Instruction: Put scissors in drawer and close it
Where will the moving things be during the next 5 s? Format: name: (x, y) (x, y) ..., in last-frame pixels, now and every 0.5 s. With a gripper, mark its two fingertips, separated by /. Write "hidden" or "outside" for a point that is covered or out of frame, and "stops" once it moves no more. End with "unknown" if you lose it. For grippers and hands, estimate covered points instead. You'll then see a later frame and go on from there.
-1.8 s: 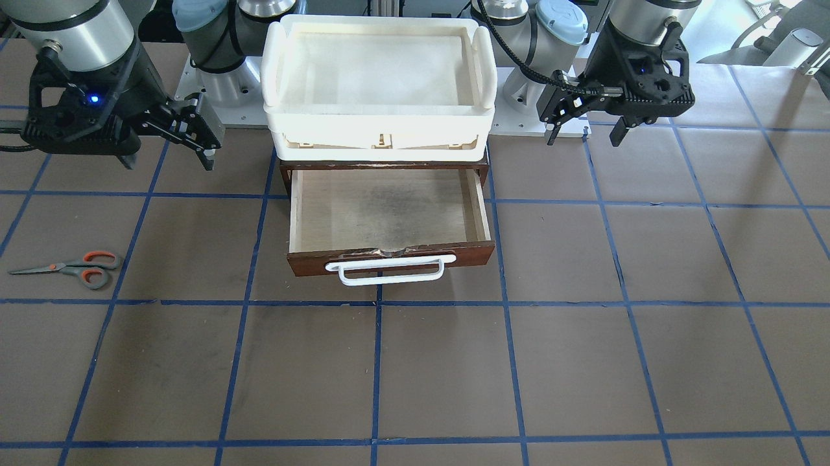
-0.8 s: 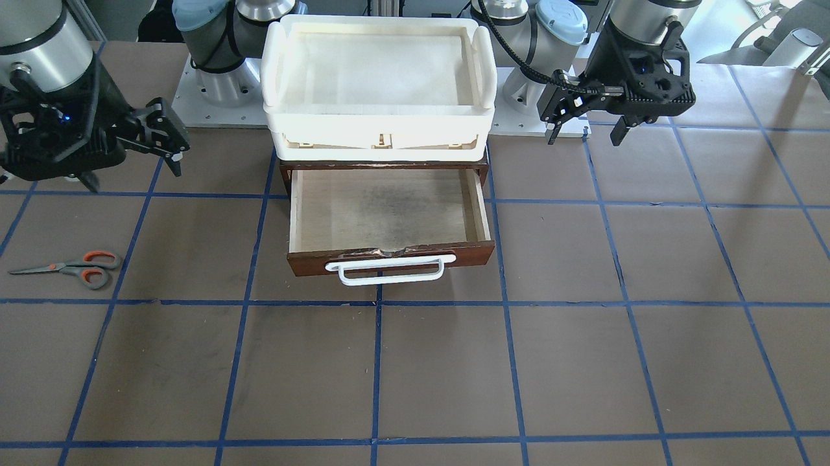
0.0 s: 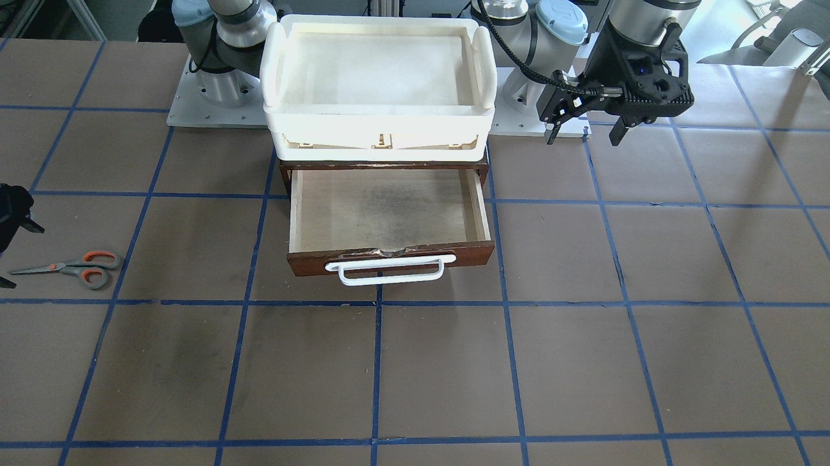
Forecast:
grey and orange scissors: (71, 269) (71, 269) (71, 269) (71, 269) (72, 268) (72, 267) (69, 268) (72, 265) (137, 238) (203, 212) (309, 204)
robot's right gripper: (51, 235)/(25, 284) (46, 241)/(40, 285) (72, 242)/(65, 283) (86, 240)/(80, 280) (88, 242)/(82, 279) (87, 251)/(82, 275) (86, 257)/(84, 271) (68, 260)/(65, 274) (31, 236)/(23, 253) (161, 201)/(153, 219) (329, 189)/(326, 206)

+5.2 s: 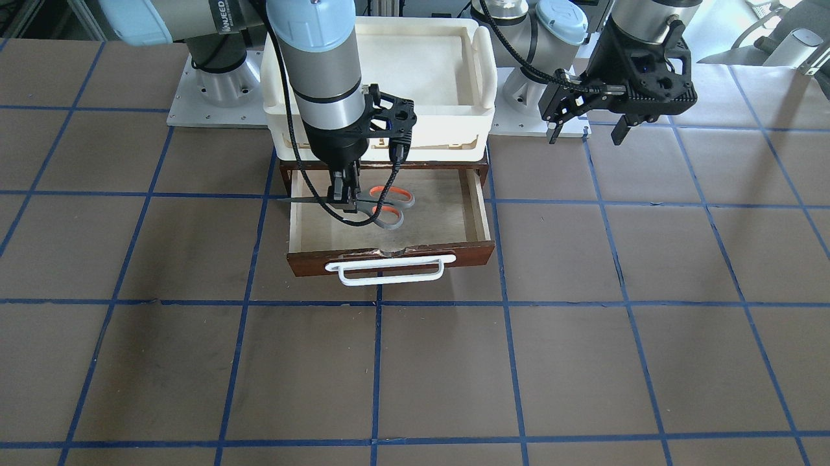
grey and orange scissors: (361, 205) (370, 207) (379, 209) (388, 211) (388, 217) (390, 220) stops
robot's left gripper: (613, 138)/(553, 138) (613, 137)/(553, 137) (614, 133)/(553, 133) (614, 135)/(553, 134) (616, 141)/(556, 141) (626, 141)/(566, 143) (637, 140)/(576, 143) (638, 140)/(577, 144) (638, 143)/(577, 146) (638, 145)/(577, 148) (623, 168)/(564, 173)
robot's right gripper: (360, 193)/(357, 209) (385, 194)/(384, 210) (395, 193)/(394, 209) (394, 198)/(393, 213) (395, 205)/(394, 220) (396, 210)/(395, 225) (397, 213)/(396, 228) (400, 201)/(396, 235) (398, 175)/(392, 220) (358, 172)/(342, 222) (251, 160)/(205, 206)

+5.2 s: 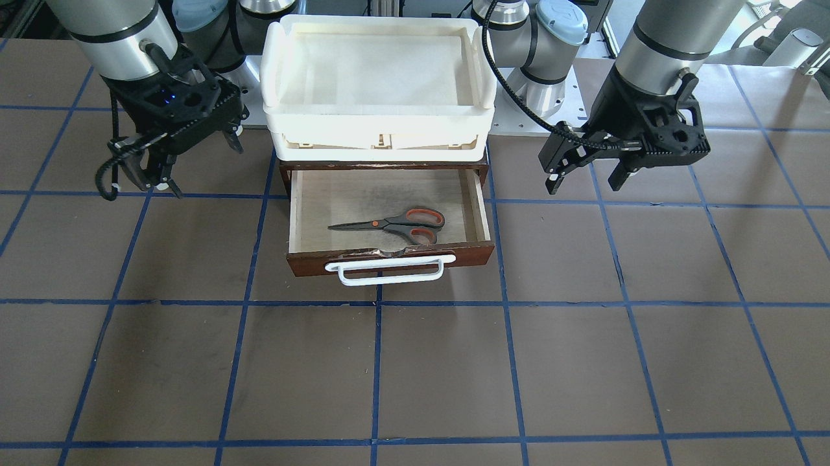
grey and orange scissors: (393, 225) (393, 225) (393, 225) (393, 225) (392, 224) (391, 220) (390, 216) (389, 208) hidden hidden hidden
wooden drawer with white handle: (389, 224) (389, 224) (389, 224) (389, 224) (388, 222) (387, 218) (386, 214) (385, 207) (385, 198) (384, 189) (384, 181)
robot's left gripper: (606, 189)/(547, 193) (553, 236)/(494, 241) (495, 281)/(440, 290) (465, 296)/(414, 309) (454, 290)/(405, 304) (451, 278)/(403, 292) (447, 265)/(399, 279) (444, 254)/(396, 268) (441, 243)/(393, 256) (436, 229)/(389, 241) (436, 215)/(390, 227)
robot's right gripper: (234, 146)/(177, 184) (229, 126)/(160, 145) (223, 131)/(153, 137) stops

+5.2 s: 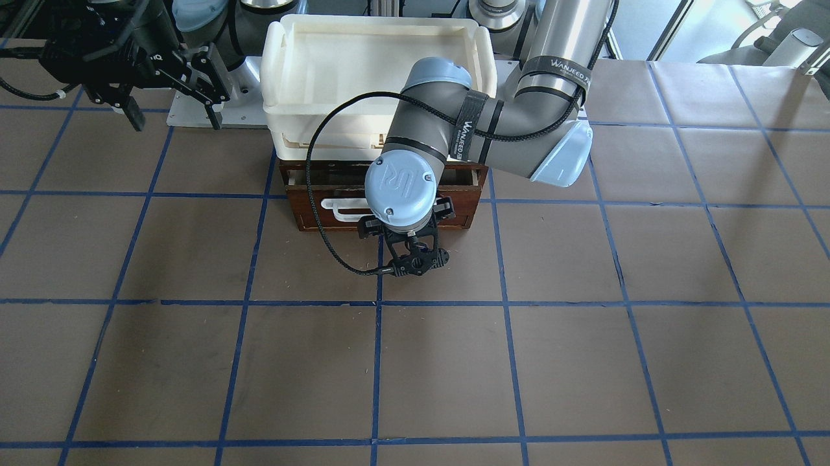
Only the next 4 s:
robot's left gripper: (438, 209)/(392, 221) (438, 198)/(392, 210) (437, 193)/(392, 204) (441, 219)/(392, 231) (479, 258)/(424, 266) (552, 264)/(489, 264) (625, 222)/(557, 218) (647, 186)/(581, 184) (653, 181)/(589, 180)

